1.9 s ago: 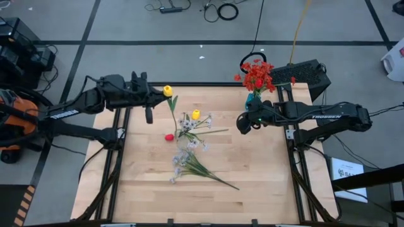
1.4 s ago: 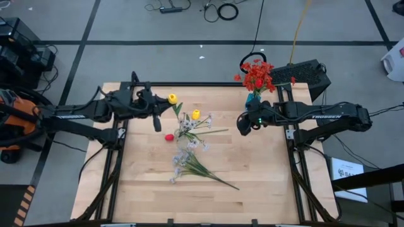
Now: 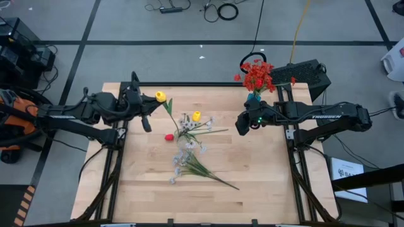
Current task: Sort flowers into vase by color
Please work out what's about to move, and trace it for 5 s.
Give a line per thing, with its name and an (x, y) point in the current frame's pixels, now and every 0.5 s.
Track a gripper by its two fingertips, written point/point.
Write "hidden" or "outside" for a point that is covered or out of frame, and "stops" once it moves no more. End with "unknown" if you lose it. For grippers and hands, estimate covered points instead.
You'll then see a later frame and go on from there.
yellow tulip: (168, 110) (167, 109) (166, 109) (166, 109) (170, 114) (174, 122) (174, 125) (170, 123) (173, 126) (174, 121) (175, 118)
robot's left gripper: (166, 99)/(166, 99) (164, 97)/(164, 97) (163, 95)/(163, 95) (164, 96)/(164, 96) (168, 103)/(169, 103) (173, 111)/(173, 111) (172, 113)/(173, 116) (167, 109)/(169, 114) (172, 118)/(173, 124) (170, 121)/(172, 132) (155, 121)/(158, 130)
robot's right gripper: (238, 117)/(238, 117) (238, 117)/(238, 117) (238, 117)/(238, 117) (238, 117)/(238, 117) (238, 117)/(238, 117) (238, 117)/(238, 117) (237, 117)/(237, 117) (238, 117)/(238, 117) (239, 123)/(239, 123) (238, 128)/(238, 128) (236, 140)/(236, 140)

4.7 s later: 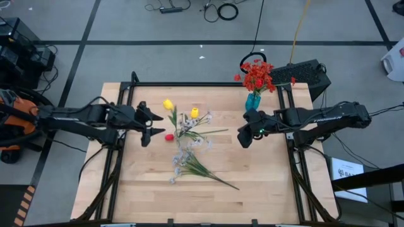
pale blue flower bunch: (196, 169) (196, 169) (196, 169) (196, 169) (196, 169) (196, 169) (193, 168) (181, 157) (169, 145) (158, 136) (155, 134)
robot's left gripper: (164, 119)/(166, 130) (154, 120)/(157, 130) (152, 121)/(154, 130) (148, 125)/(149, 134) (148, 125)/(149, 134) (148, 130)/(149, 138) (155, 141)/(155, 150) (160, 151)/(159, 159) (172, 152)/(169, 161) (178, 150)/(173, 160) (177, 148)/(174, 155)
robot's right gripper: (238, 130)/(238, 130) (235, 151)/(235, 151) (223, 172)/(223, 172) (212, 179)/(213, 178) (208, 181)/(209, 178) (209, 182)/(213, 173) (214, 182)/(215, 181) (222, 203)/(222, 203) (201, 177)/(201, 177) (177, 157)/(177, 157) (174, 152)/(174, 152)

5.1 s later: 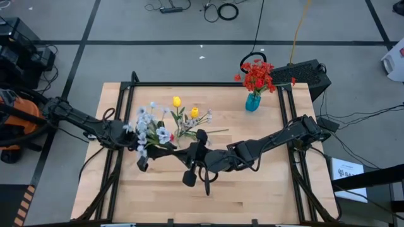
pale blue flower bunch: (155, 134) (143, 117) (158, 110) (172, 109) (180, 115) (180, 115) (181, 117) (178, 120) stops
robot's left gripper: (177, 149)/(175, 154) (166, 135)/(165, 135) (171, 122)/(171, 123) (179, 118)/(180, 118) (183, 123)/(184, 124) (183, 122)/(183, 123) (184, 124)/(185, 125) (185, 128)/(186, 129) (185, 129)/(187, 131) (184, 129)/(187, 134) (177, 131)/(180, 137)
robot's right gripper: (174, 151)/(174, 151) (183, 157)/(185, 153) (226, 171)/(226, 171) (235, 159)/(235, 159) (232, 149)/(232, 149) stops

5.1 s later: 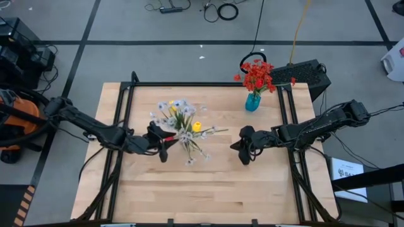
red tulip: (193, 134) (193, 134) (193, 134) (193, 133) (193, 131) (201, 130) (219, 130) (222, 131) (222, 131) (223, 131) (229, 129)
robot's left gripper: (177, 134)/(179, 139) (170, 142)/(172, 148) (168, 139)/(171, 145) (168, 140)/(171, 145) (169, 139)/(171, 144) (169, 139)/(171, 144) (169, 139)/(171, 145) (169, 139)/(171, 145) (169, 139)/(171, 144) (169, 138)/(171, 144) (169, 135)/(172, 140)
robot's right gripper: (230, 147)/(230, 147) (227, 143)/(227, 143) (217, 139)/(218, 136) (218, 134)/(219, 129) (219, 132)/(219, 128) (226, 134)/(226, 134) (243, 145)/(244, 144) (232, 142)/(235, 139) (223, 133)/(226, 129) (224, 137)/(226, 134) (232, 134)/(233, 134)

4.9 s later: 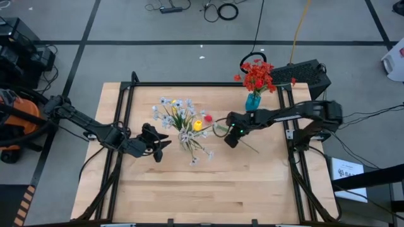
red tulip: (227, 132) (238, 119) (247, 118) (261, 99) (272, 83) (276, 80) (269, 78) (261, 74) (264, 73) (262, 77) (256, 87)
robot's left gripper: (169, 137)/(172, 142) (168, 132)/(170, 138) (166, 131)/(168, 137) (166, 130)/(168, 136) (169, 126)/(171, 132) stops
robot's right gripper: (231, 135)/(231, 135) (240, 126)/(240, 126) (248, 127)/(248, 127) (260, 105)/(260, 105) (266, 90)/(266, 90) (269, 86)/(269, 86) (267, 79)/(267, 79) (258, 81)/(258, 81) (263, 76)/(263, 76) (261, 78)/(261, 78) (255, 84)/(256, 84)

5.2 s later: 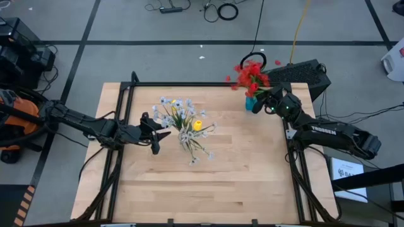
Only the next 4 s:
red tulip: (254, 91) (257, 93) (262, 92) stops
robot's left gripper: (169, 126)/(171, 132) (169, 126)/(171, 132) (169, 127)/(171, 132) (169, 127)/(171, 132) (166, 132)/(168, 138) (163, 130)/(163, 136) (165, 128)/(164, 134) (158, 128)/(158, 134) (159, 130)/(158, 136)
robot's right gripper: (252, 88)/(253, 88) (254, 92)/(257, 90) (260, 92)/(264, 90) (265, 100)/(268, 98) (266, 113)/(267, 112) (262, 111)/(262, 111) (244, 114)/(244, 114) (242, 115)/(242, 115) (241, 118)/(241, 118)

